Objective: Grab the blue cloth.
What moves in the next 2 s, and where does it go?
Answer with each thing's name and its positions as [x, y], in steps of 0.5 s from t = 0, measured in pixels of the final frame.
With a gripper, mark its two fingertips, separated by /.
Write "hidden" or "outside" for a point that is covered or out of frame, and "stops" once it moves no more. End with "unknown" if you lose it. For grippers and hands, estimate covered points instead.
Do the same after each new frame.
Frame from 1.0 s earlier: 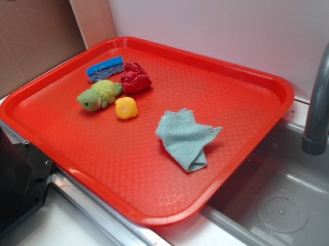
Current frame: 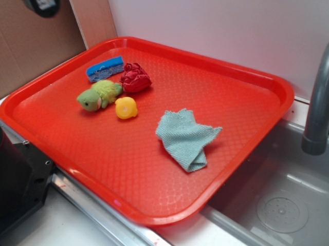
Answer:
robot's right gripper: [36, 2]/[58, 16] [113, 55]/[139, 73] [154, 104]/[182, 126] [170, 123]/[198, 145] [184, 135]/[198, 148]

